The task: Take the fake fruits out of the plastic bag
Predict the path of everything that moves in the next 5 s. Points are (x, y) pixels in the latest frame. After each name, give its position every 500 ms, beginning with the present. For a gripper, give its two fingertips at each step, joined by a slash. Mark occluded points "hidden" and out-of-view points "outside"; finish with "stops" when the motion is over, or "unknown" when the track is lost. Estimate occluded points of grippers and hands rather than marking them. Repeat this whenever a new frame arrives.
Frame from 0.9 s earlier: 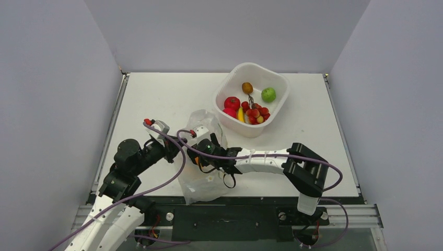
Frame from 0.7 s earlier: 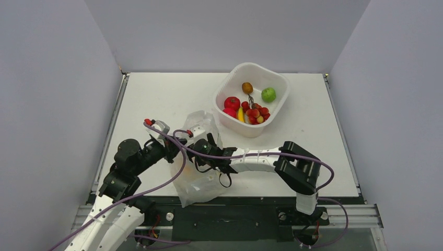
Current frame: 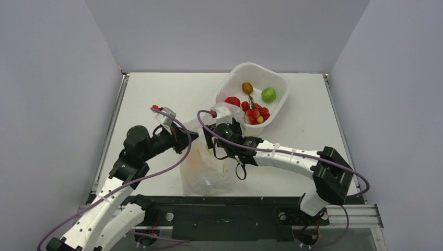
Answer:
translucent printed plastic bag: (209, 154) (210, 158) (210, 163) (209, 164) (206, 166) (203, 163) (207, 159) (209, 165) (192, 159) (151, 142) (129, 139)
orange-yellow fake mango: (196, 161) (217, 162) (212, 168) (211, 172) (210, 173) (209, 163) (205, 147) (205, 133) (261, 109) (249, 112) (245, 112)
robot's left gripper: (198, 134)/(198, 134) (192, 139)/(192, 139) (189, 149)/(189, 149) (188, 149)/(188, 149) (188, 149)/(188, 149) (185, 149)/(185, 149) (185, 149)/(185, 149) (191, 149)/(191, 149) (172, 136)/(172, 136) (139, 124)/(145, 123) (129, 130)/(148, 129)
robot's right gripper: (209, 136)/(227, 131) (205, 147)/(223, 139) (201, 158)/(218, 152) (196, 167)/(212, 161) (201, 170)/(210, 167) (196, 150)/(205, 146) (190, 142)/(198, 137) (191, 124)/(200, 119) (259, 92)/(270, 93) (245, 99)/(255, 100) (245, 95)/(255, 95)

